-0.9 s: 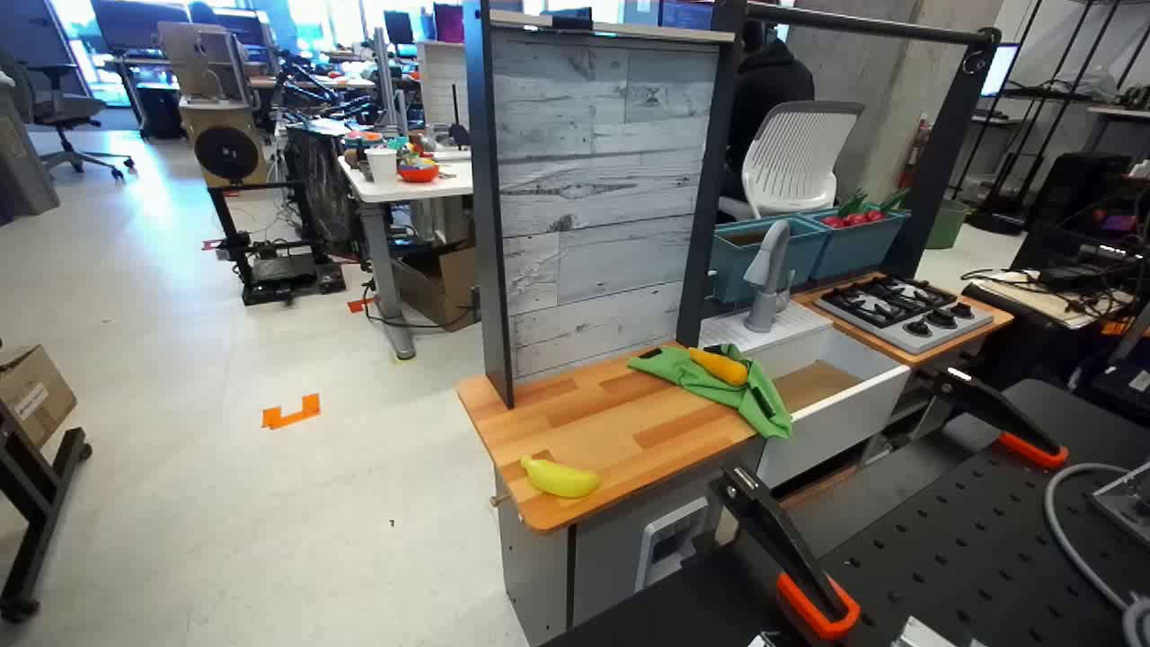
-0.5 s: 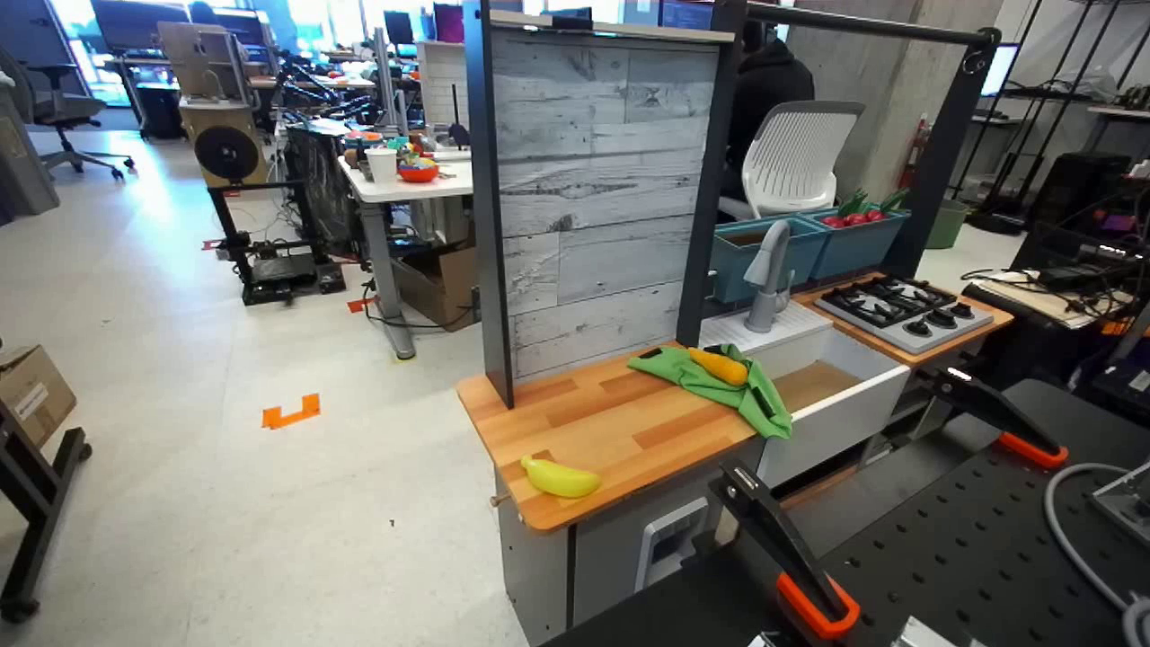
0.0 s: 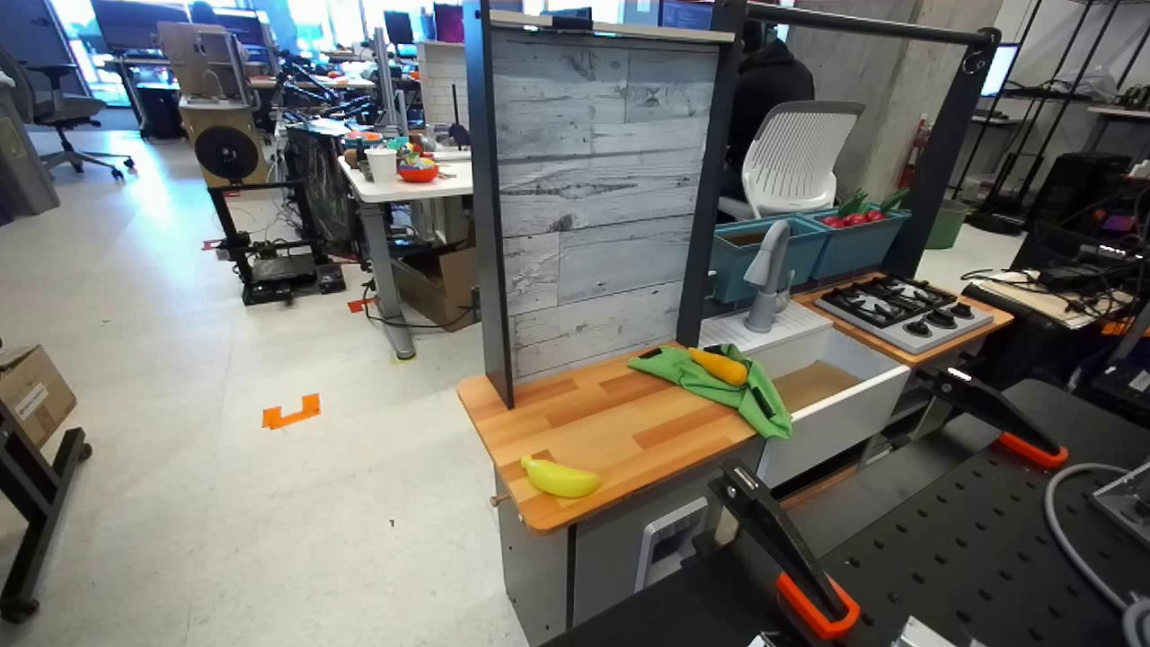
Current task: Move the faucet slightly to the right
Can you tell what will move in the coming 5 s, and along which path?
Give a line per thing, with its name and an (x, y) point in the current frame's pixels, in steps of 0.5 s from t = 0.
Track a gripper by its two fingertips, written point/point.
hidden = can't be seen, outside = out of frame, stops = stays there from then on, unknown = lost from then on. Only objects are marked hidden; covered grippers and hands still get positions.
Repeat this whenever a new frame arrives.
gripper: outside outside (801, 115)/(733, 100) (801, 177)/(739, 168) (807, 219)/(748, 210) (814, 234)/(756, 221) (806, 241)/(750, 227) (792, 257)/(760, 248) (775, 255)/(762, 252) (779, 256)/(765, 253) (788, 256)/(774, 255)

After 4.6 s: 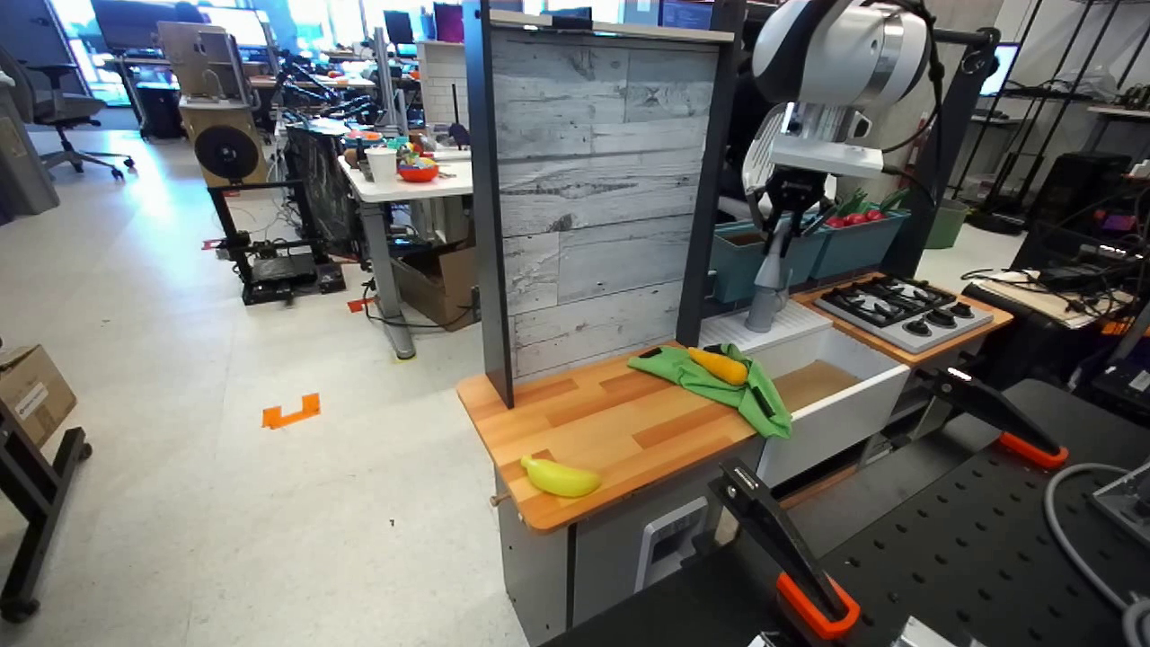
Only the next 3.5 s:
gripper: (781, 256)/(767, 253) (790, 256)/(777, 255) (807, 258)/(794, 257) (810, 256)/(798, 256) (838, 255)/(804, 258) (847, 253)/(801, 258) (842, 251)/(795, 255) (849, 224)/(802, 226)

